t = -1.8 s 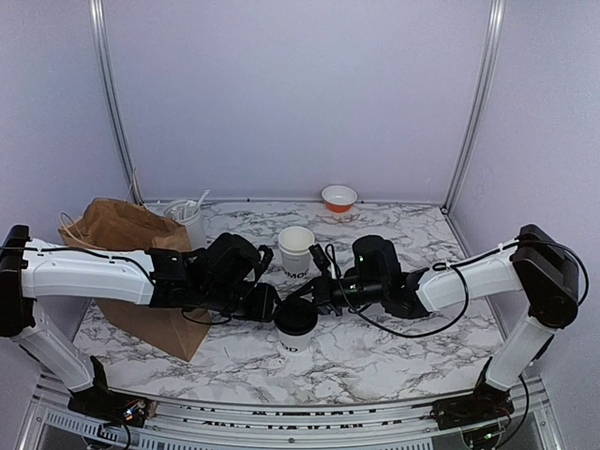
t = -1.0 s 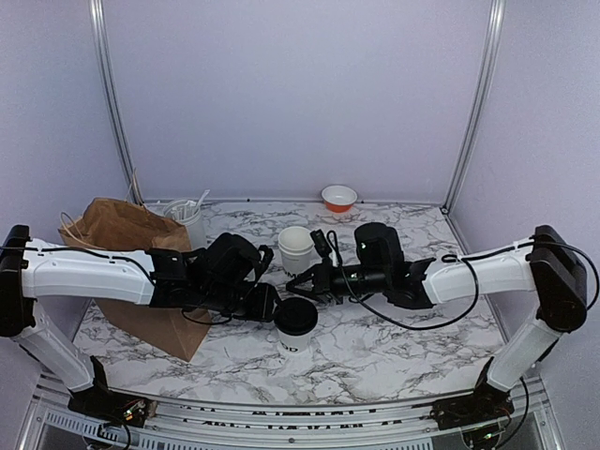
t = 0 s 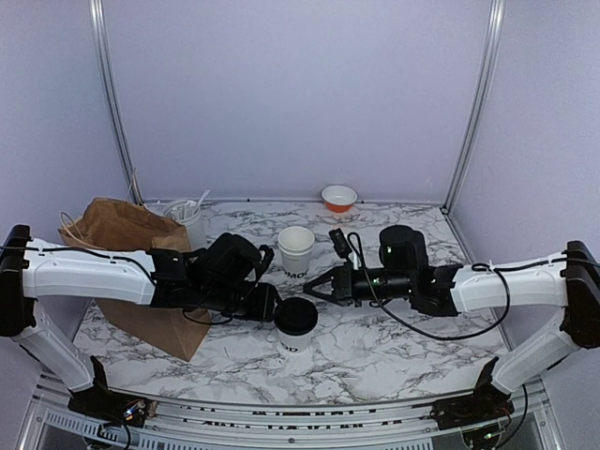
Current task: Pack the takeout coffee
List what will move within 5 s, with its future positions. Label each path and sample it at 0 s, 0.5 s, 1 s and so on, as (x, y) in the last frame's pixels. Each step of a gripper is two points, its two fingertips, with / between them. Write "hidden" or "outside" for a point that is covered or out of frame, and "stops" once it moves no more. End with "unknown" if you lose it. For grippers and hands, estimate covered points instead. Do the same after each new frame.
robot's left gripper: (272, 309)/(284, 310) (274, 309)/(286, 309) (274, 309)/(286, 309) (275, 308)/(287, 309) (275, 308)/(287, 309) (275, 308)/(287, 309) (275, 308)/(287, 309) (275, 307)/(287, 308) (277, 284)/(291, 285) (249, 235)/(271, 235) (244, 228)/(268, 229)
robot's right gripper: (304, 290)/(304, 290) (305, 315)/(305, 315) (303, 315)/(303, 315) (304, 314)/(304, 314) (296, 295)/(296, 295) (300, 293)/(300, 293) (300, 316)/(300, 316) (303, 303)/(303, 303) (312, 267)/(323, 266) (293, 295)/(324, 283) (290, 300)/(321, 289)

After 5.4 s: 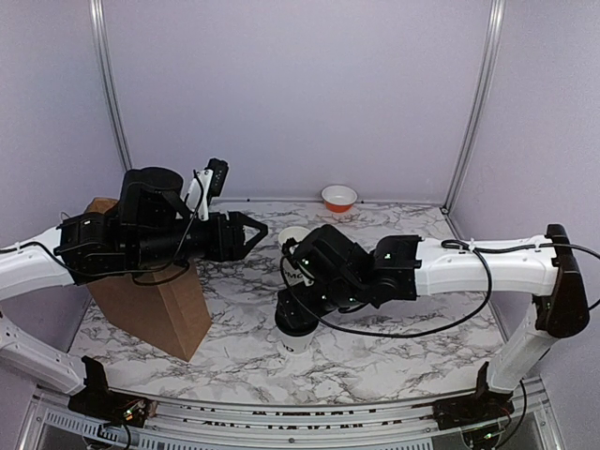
white coffee cup with black lid: (296, 326) (296, 326) (298, 325) (308, 319) (352, 300) (423, 279) (445, 273) stops
robot's left gripper: (242, 230)/(266, 231) (237, 225)/(262, 225) (236, 224)/(261, 224) (231, 221)/(257, 219) (232, 216)/(258, 213) (232, 212)/(259, 209) (224, 205)/(250, 201) (223, 204)/(248, 200) (223, 204)/(248, 200) (214, 194)/(240, 188) (161, 172)/(187, 156)
robot's right gripper: (279, 309)/(312, 295) (279, 321)/(311, 303) (285, 321)/(311, 305) (294, 312)/(321, 297) (347, 286)/(374, 279) (422, 261)/(447, 262) (442, 257)/(466, 259) (437, 257)/(469, 261) (441, 250)/(474, 254) (434, 237)/(467, 242) (409, 225)/(441, 228)

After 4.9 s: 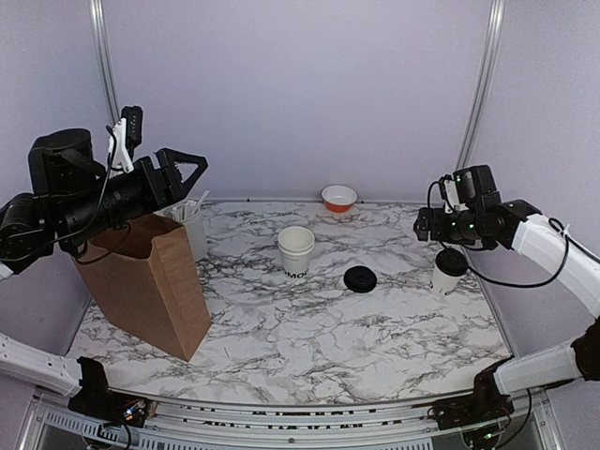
brown paper bag: (141, 278) (141, 278) (141, 278) (141, 278) (148, 277) (155, 277) (178, 280) (203, 288) (212, 292) (215, 293) (217, 293)
robot's left gripper: (180, 175)/(205, 163) (110, 166)/(138, 146) (120, 178)/(154, 167) (137, 185)/(155, 181) (154, 184)/(155, 184) (164, 188)/(164, 188) (193, 188)/(193, 188) (234, 204)/(234, 204) (254, 215)/(254, 215) (266, 220)/(266, 220) (258, 213)/(277, 219)
robot's right gripper: (414, 227)/(447, 230) (402, 223)/(434, 227) (399, 227)/(430, 230) (397, 226)/(427, 229) (396, 226)/(426, 229) (394, 226)/(424, 229) (393, 227)/(423, 230) (391, 228)/(421, 231) (381, 233)/(411, 233) (376, 234)/(407, 234) (380, 237)/(412, 236)

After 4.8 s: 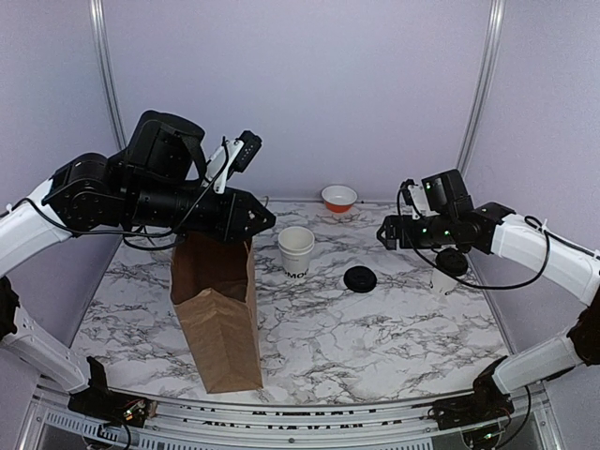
brown paper bag: (217, 293) (217, 293) (217, 293) (217, 293) (217, 293) (217, 293) (217, 293) (226, 291) (246, 287) stops
robot's left gripper: (264, 218)/(274, 221) (231, 198)/(271, 208) (184, 170)/(225, 172) (135, 184)/(167, 175) (158, 208)/(166, 206) (165, 205)/(175, 203) (163, 210)/(163, 210) (188, 197)/(188, 196) (207, 184)/(208, 184) (214, 182)/(214, 182) (216, 183)/(216, 183)
robot's right gripper: (378, 235)/(410, 235) (385, 237)/(418, 237) (396, 234)/(429, 234) (413, 231)/(446, 233) (434, 226)/(468, 231) (446, 238)/(479, 244) (446, 239)/(480, 246) (451, 251)/(483, 258) (443, 255)/(472, 261) (446, 250)/(476, 256) (442, 253)/(469, 260)

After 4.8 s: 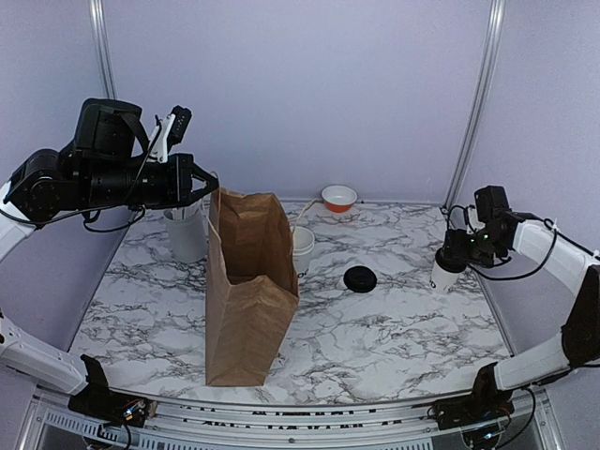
white coffee cup with black lid: (447, 270) (447, 270) (447, 270) (446, 271) (440, 254) (417, 201) (382, 156) (316, 172) hidden hidden hidden
brown paper bag: (249, 285) (250, 285) (250, 285) (251, 285) (254, 285) (262, 286) (267, 286) stops
robot's left gripper: (216, 184)/(216, 184) (216, 184)/(216, 184) (219, 185)/(219, 185) (223, 188)/(224, 188) (226, 187)/(226, 187) (242, 186)/(242, 186) (255, 191)/(255, 191) (258, 188)/(258, 188) (258, 188)/(258, 188) (256, 187)/(256, 187) (251, 190)/(252, 190)
robot's right gripper: (443, 252)/(471, 258) (442, 250)/(468, 256) (440, 254)/(466, 259) (439, 254)/(463, 258) (438, 236)/(461, 240) (416, 183)/(440, 186) (384, 139)/(409, 142) (315, 163)/(341, 160) (282, 213)/(307, 208) (273, 235)/(297, 229) (262, 260)/(286, 254)

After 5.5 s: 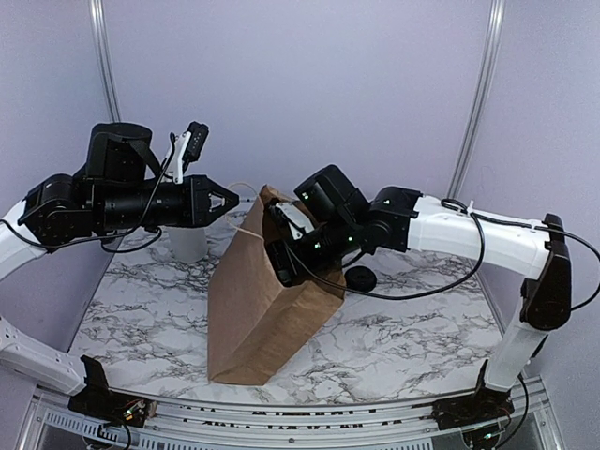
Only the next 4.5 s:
brown paper bag: (270, 286) (269, 285) (268, 284) (274, 284) (291, 284) (296, 285) stops
robot's left gripper: (234, 201)/(237, 200) (197, 222)/(211, 223) (194, 323)/(201, 324) (214, 360)/(219, 361) (259, 356)/(263, 357) (264, 350)/(268, 351) (252, 328)/(257, 329) (199, 245)/(207, 244) (202, 205)/(216, 201) (223, 203)/(224, 203)
robot's right gripper: (258, 274)/(282, 268) (255, 278)/(280, 271) (249, 271)/(274, 264) (248, 280)/(272, 271) (260, 284)/(285, 273) (271, 297)/(296, 286) (277, 306)/(303, 294) stops

